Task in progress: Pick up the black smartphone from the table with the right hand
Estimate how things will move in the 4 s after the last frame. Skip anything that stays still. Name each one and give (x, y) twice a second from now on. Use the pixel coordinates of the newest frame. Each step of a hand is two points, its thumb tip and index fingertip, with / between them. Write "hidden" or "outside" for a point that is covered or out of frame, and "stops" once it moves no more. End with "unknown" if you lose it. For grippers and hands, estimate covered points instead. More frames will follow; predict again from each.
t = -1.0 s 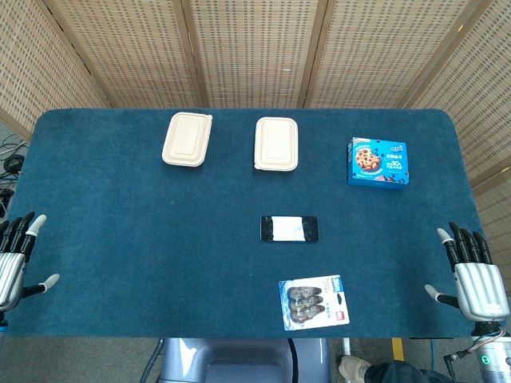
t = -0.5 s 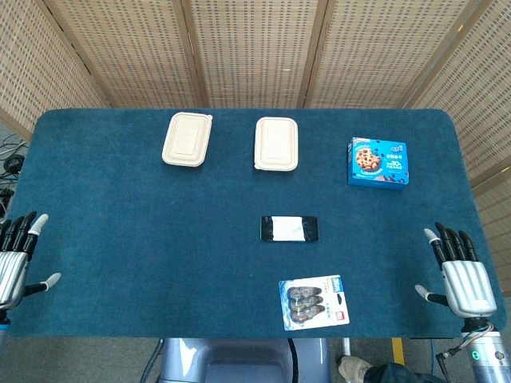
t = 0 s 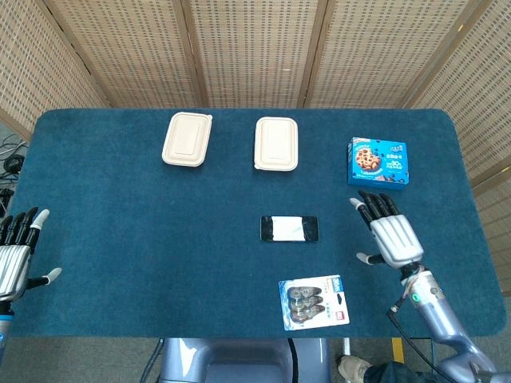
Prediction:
black smartphone: (289, 229) (289, 229) (289, 229) (289, 229) (289, 229) (289, 229) (283, 231) (274, 229) (279, 224)
right robot hand: (358, 255)/(350, 199) (299, 240)/(292, 198) (277, 244)/(270, 205) (276, 245)/(268, 208) (276, 243)/(270, 208) (277, 243)/(271, 211) (271, 247)/(267, 214) (264, 245)/(261, 213) (278, 238)/(277, 206)

